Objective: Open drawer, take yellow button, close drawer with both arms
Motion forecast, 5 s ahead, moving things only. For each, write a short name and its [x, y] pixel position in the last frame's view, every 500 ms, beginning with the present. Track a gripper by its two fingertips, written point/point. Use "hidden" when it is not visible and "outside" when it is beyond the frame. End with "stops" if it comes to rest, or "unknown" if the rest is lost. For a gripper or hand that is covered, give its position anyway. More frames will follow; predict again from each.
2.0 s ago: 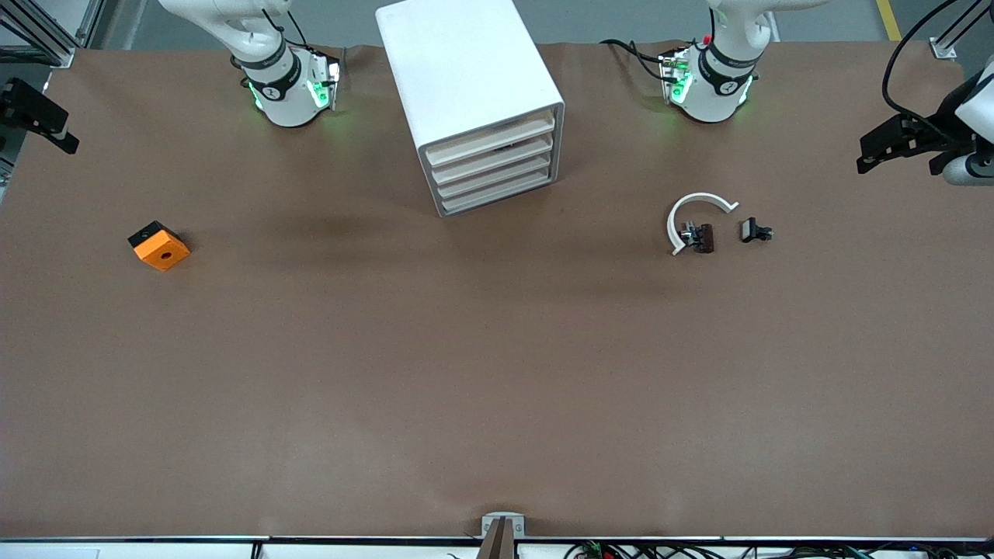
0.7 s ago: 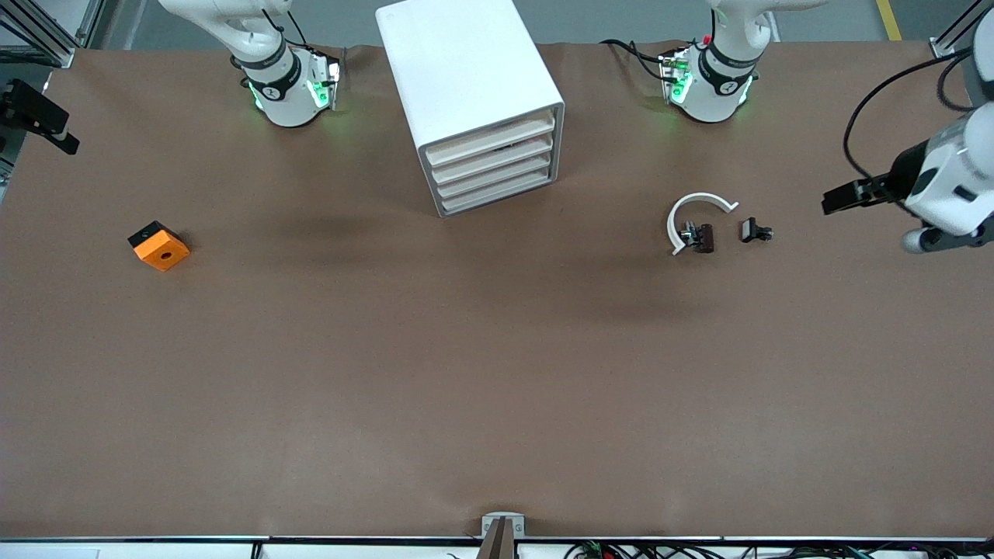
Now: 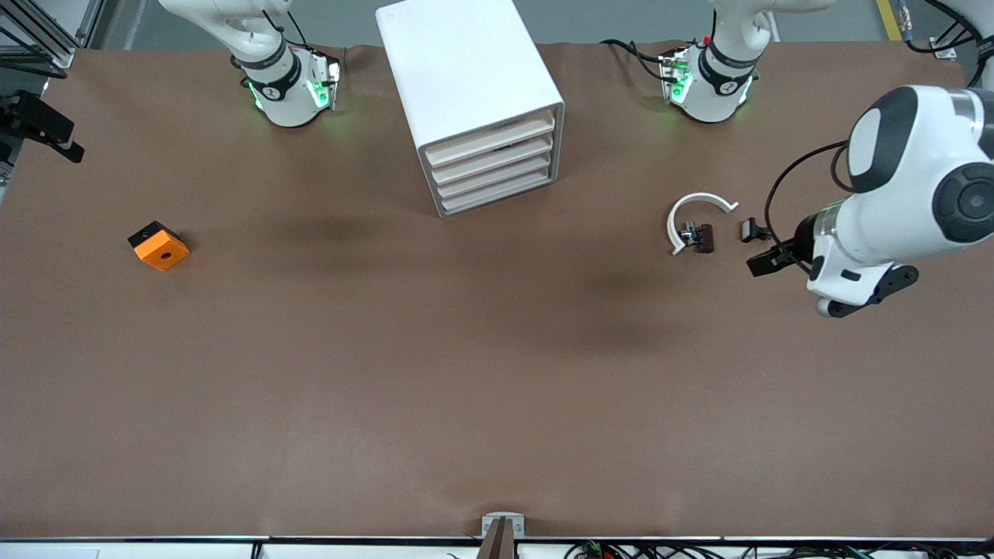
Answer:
robot's left gripper: [753, 264]/[801, 240] [711, 288]/[745, 251] [644, 269]/[665, 224] [594, 239]/[610, 195] [578, 202]/[593, 161] [567, 183]/[580, 144] [552, 174]/[564, 138] [553, 167]/[562, 136] [544, 156]/[553, 128] [541, 143]/[544, 125] [540, 141]/[543, 124]
robot's right gripper: [11, 156]/[79, 157] [24, 172]/[90, 173] [49, 200]/[111, 202] [54, 214]/[114, 216] [58, 216]/[118, 218] [58, 216]/[118, 218] [58, 216]/[117, 218] [51, 215]/[110, 218] stops

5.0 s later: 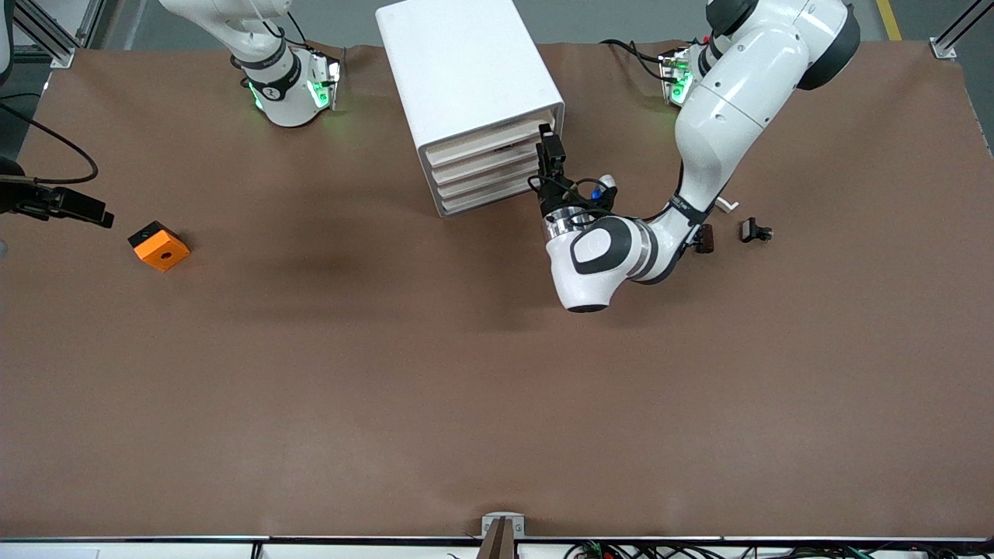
white drawer: [472, 78] [472, 78] [472, 78] [472, 78] [472, 78] [475, 85] [482, 102] [489, 119] [496, 133] [503, 148] [509, 160]
yellow button with black body: hidden hidden hidden hidden hidden hidden hidden [522, 139] [530, 153] [538, 167] [544, 179]
robot's left gripper: [540, 141]/[543, 124] [538, 135]/[539, 119] [536, 129]/[536, 114] [535, 121]/[535, 116] [535, 120]/[535, 118] [539, 127]/[539, 124] [546, 138]/[546, 135] [551, 148]/[551, 146] [559, 165]/[559, 162] [569, 181]/[569, 178] [575, 188]/[575, 185]
robot's right gripper: [51, 214]/[109, 221] [61, 214]/[118, 224] [63, 213]/[119, 224] [66, 213]/[122, 225] [66, 213]/[123, 225] [78, 212]/[134, 227] [88, 212]/[143, 228] [105, 211]/[159, 229] [105, 210]/[159, 229] [125, 207]/[178, 230] [176, 197]/[223, 228]

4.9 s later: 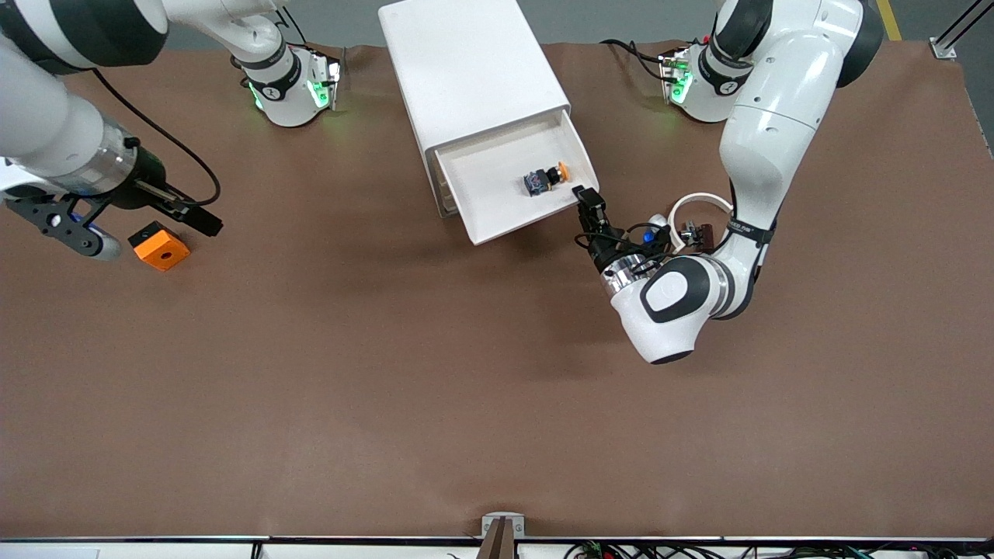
yellow button with black body: [545, 179] [541, 180] [536, 182] [533, 183] [533, 183] [533, 183] [534, 184] [536, 184] [537, 185] [516, 192] [417, 231]
robot's left gripper: [575, 188]/[575, 185] [581, 208]/[580, 191] [575, 215]/[575, 188] [576, 208]/[579, 179] [585, 197]/[595, 157] [607, 207]/[631, 164] [643, 232]/[679, 195] [695, 265]/[735, 232] [738, 273]/[783, 248] [756, 281]/[803, 265] [762, 290]/[814, 288]
robot's right gripper: [168, 198]/[216, 228] [254, 199]/[292, 239] [362, 187]/[391, 231] [445, 185]/[464, 231] [492, 176]/[508, 220] [511, 164]/[528, 207] [518, 163]/[535, 205] [521, 172]/[532, 198] [526, 178]/[533, 196] [515, 192]/[529, 208] [409, 235]/[430, 247]

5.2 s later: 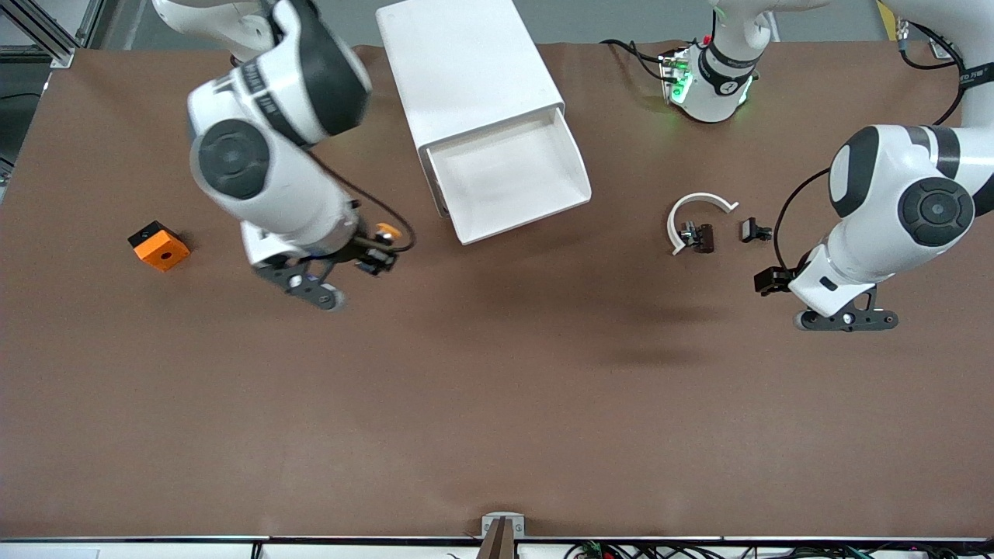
white drawer: [505, 160] [505, 160] [505, 160] [505, 160] [505, 160] [505, 160] [505, 160] [505, 160] [505, 160] [500, 153] [493, 138]
yellow button with black body: [379, 245] [284, 271] [219, 295] [207, 299] [195, 303] stops
robot's left gripper: [765, 292]/[817, 291] [768, 290]/[821, 291] [774, 295]/[828, 295] [746, 289]/[800, 288] [683, 284]/[734, 280] [633, 281]/[682, 273] [585, 269]/[631, 256] [548, 254]/[592, 240] [527, 240]/[570, 226] [516, 230]/[558, 215] [503, 217]/[544, 202]
robot's right gripper: [365, 253]/[386, 263] [276, 279]/[297, 284] [207, 305]/[228, 307] [195, 310]/[215, 313] [184, 313]/[202, 316] [193, 311]/[211, 314] [183, 311]/[200, 313] [180, 311]/[198, 312] [162, 311]/[196, 315] [149, 310]/[190, 314] [111, 296]/[158, 299]

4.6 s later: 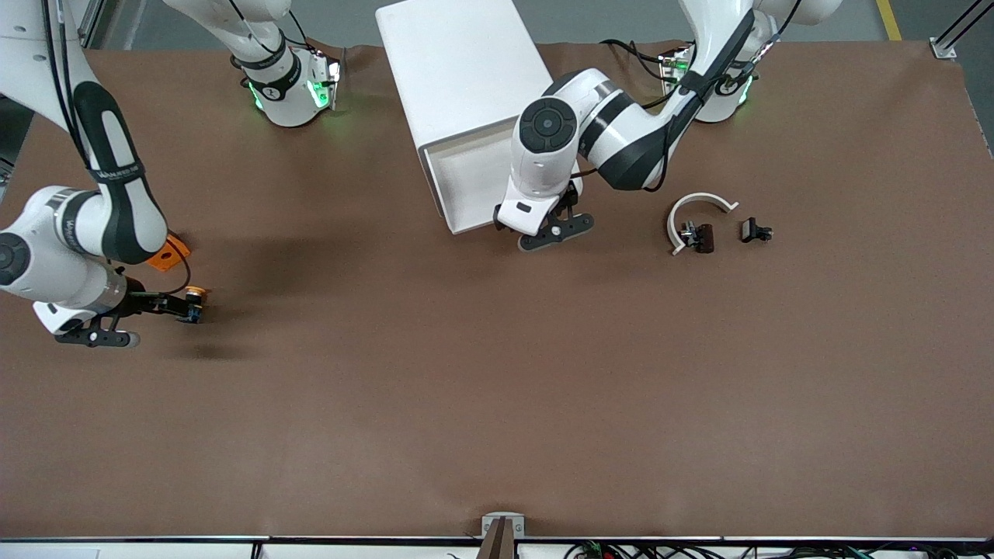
white drawer: [499, 151] [491, 135] [484, 116] [477, 97] [473, 81] stops
robot's left gripper: [512, 227]/[555, 212] [499, 213]/[541, 198] [485, 197]/[527, 182] [475, 182]/[516, 167] [463, 164]/[503, 149] [462, 164]/[502, 149] [477, 201]/[519, 185] [580, 249]/[626, 236] [720, 254]/[770, 250] [805, 204]/[862, 204] [827, 133]/[892, 131]
robot's right gripper: [141, 309]/[183, 312] [99, 290]/[147, 293] [74, 263]/[128, 263] [71, 237]/[130, 234] [87, 226]/[147, 228] [71, 220]/[132, 223] [38, 191]/[104, 195] [22, 184]/[89, 189] [16, 161]/[83, 165] stops

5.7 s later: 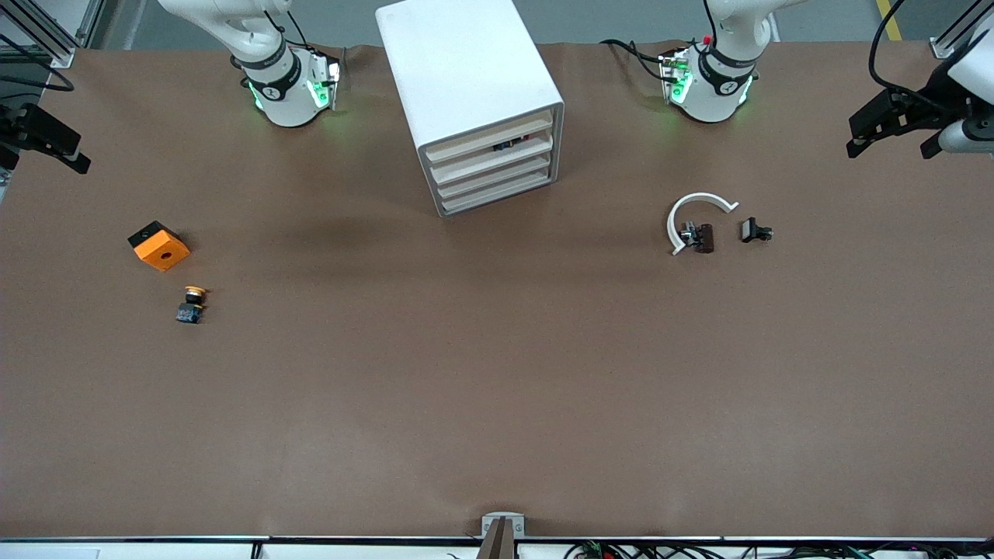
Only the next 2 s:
robot's left gripper: [850, 154]/[918, 155] [852, 183]/[918, 186] stops

